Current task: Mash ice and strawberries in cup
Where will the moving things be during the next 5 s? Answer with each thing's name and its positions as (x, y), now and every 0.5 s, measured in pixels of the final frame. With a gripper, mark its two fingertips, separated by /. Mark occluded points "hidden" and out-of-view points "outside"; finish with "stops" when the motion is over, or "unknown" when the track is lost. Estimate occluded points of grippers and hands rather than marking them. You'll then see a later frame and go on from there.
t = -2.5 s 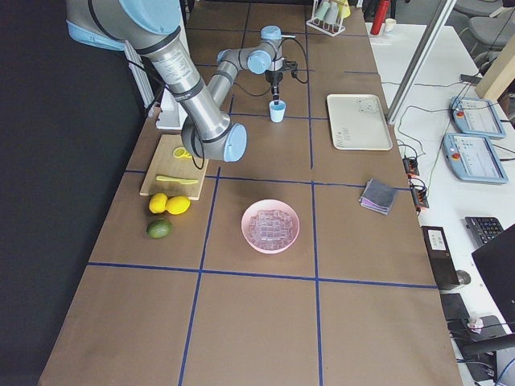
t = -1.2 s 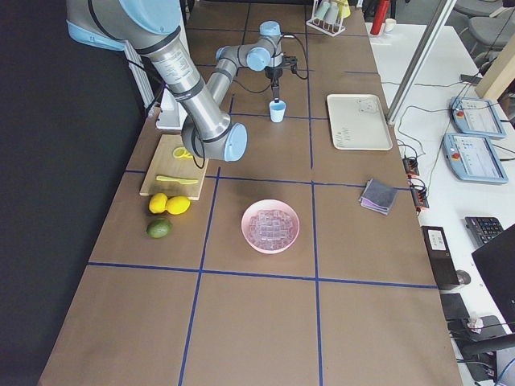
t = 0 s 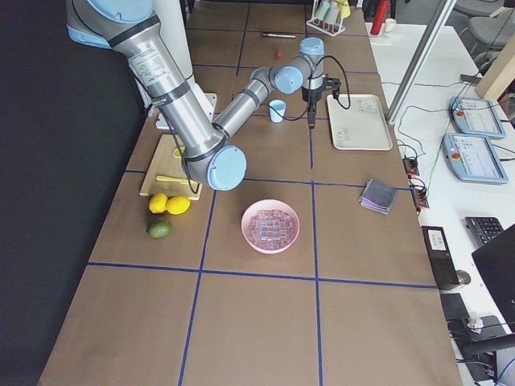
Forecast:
red strawberry: (278, 55) (278, 55) (278, 55) (278, 55) (278, 55) (278, 55) (278, 55) (278, 55) (278, 55) (280, 64) (281, 74)
robot's left gripper: outside outside/(287, 2) (286, 13)/(285, 20) (285, 31)/(285, 39) (281, 44)/(281, 51) (278, 48)/(278, 56) (277, 50)/(278, 57) (277, 52)/(278, 57) (278, 53)/(278, 56) (278, 50)/(279, 53) (281, 60)/(282, 63)
robot's right gripper: (313, 117)/(313, 131) (322, 140)/(323, 155) (329, 162)/(334, 180) (323, 185)/(329, 208) (312, 202)/(318, 227) (310, 205)/(315, 230) (311, 205)/(316, 231) (311, 205)/(316, 231) (311, 205)/(316, 231) (304, 214)/(309, 240) (293, 235)/(298, 263)

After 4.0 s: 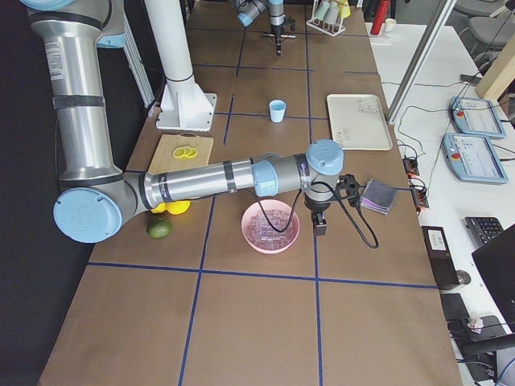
red strawberry: (278, 55) (280, 65) (281, 75) (282, 85) (278, 92) (275, 97) hidden hidden hidden hidden hidden
robot's left gripper: (278, 53)/(278, 56) (279, 50)/(279, 53) (281, 62)/(282, 65) (280, 86)/(281, 89) (273, 97)/(274, 100) (274, 99)/(276, 102) (278, 103)/(279, 106) (277, 99)/(280, 106) (279, 87)/(284, 95) (285, 59)/(286, 67) (293, 28)/(291, 37)
robot's right gripper: (311, 206)/(316, 231) (303, 215)/(308, 241) (292, 236)/(297, 264) (287, 243)/(291, 273) stops

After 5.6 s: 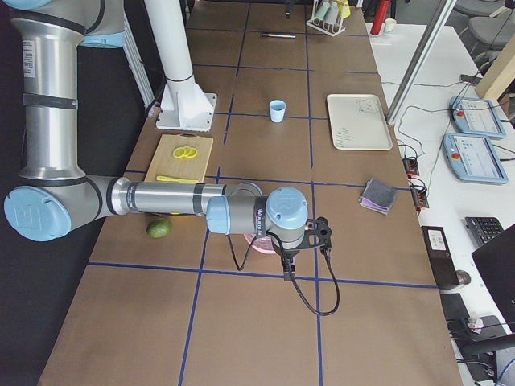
steel muddler with black tip: (278, 35) (278, 35) (278, 35) (278, 35) (278, 35) (278, 35) (278, 35) (284, 33) (300, 30) stops
robot's left gripper: (290, 11)/(287, 19) (290, 18)/(288, 25) (290, 24)/(290, 31) (286, 32)/(287, 39) (286, 33)/(286, 40) (285, 35)/(285, 40) (285, 36)/(285, 38) (289, 33)/(289, 35) (309, 28)/(308, 30) (316, 26)/(314, 28) (310, 22)/(307, 23)

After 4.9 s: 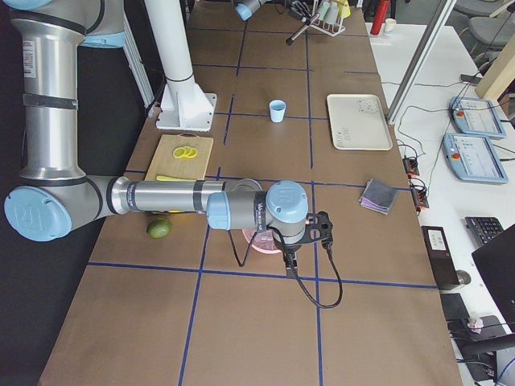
steel muddler with black tip: (303, 29) (299, 38) (295, 47) (292, 56) (289, 64) (287, 73) (285, 82) (284, 88) stops
robot's left gripper: (311, 23)/(309, 24) (306, 20)/(303, 22) (302, 35)/(299, 36) (299, 45)/(295, 47) (295, 57)/(292, 58) (295, 68)/(291, 69) (292, 76)/(289, 78) (291, 80)/(288, 82) (291, 83)/(288, 85) stops

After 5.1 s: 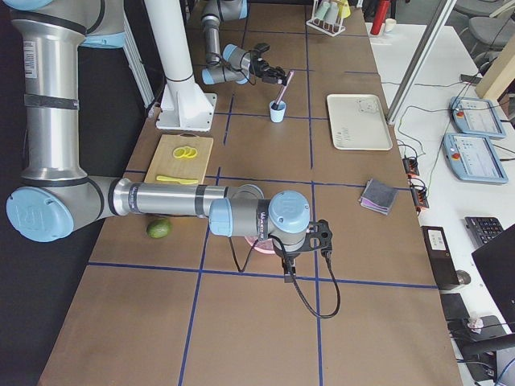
steel muddler with black tip: (283, 90) (291, 76) (299, 62) (303, 50) (303, 41) (296, 30) (289, 27) (285, 27) (283, 30) (282, 34) (281, 35)
robot's left gripper: (290, 82)/(287, 84) (296, 60)/(293, 61) (306, 45)/(303, 46) (317, 44)/(316, 44) (312, 37)/(312, 38) (303, 27)/(303, 28) (294, 28)/(294, 29) (291, 27)/(291, 29) (290, 30)/(290, 32) (288, 32)/(288, 34) (287, 29)/(287, 35)
robot's right gripper: (286, 244)/(288, 274) (285, 247)/(288, 277) (289, 242)/(292, 272) (290, 240)/(294, 270) (291, 238)/(295, 268) stops

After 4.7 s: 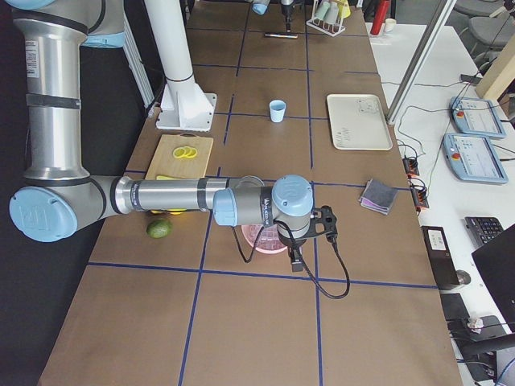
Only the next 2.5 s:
robot's left gripper: (288, 31)/(287, 35) (287, 28)/(286, 35) (289, 11)/(286, 18) outside stops

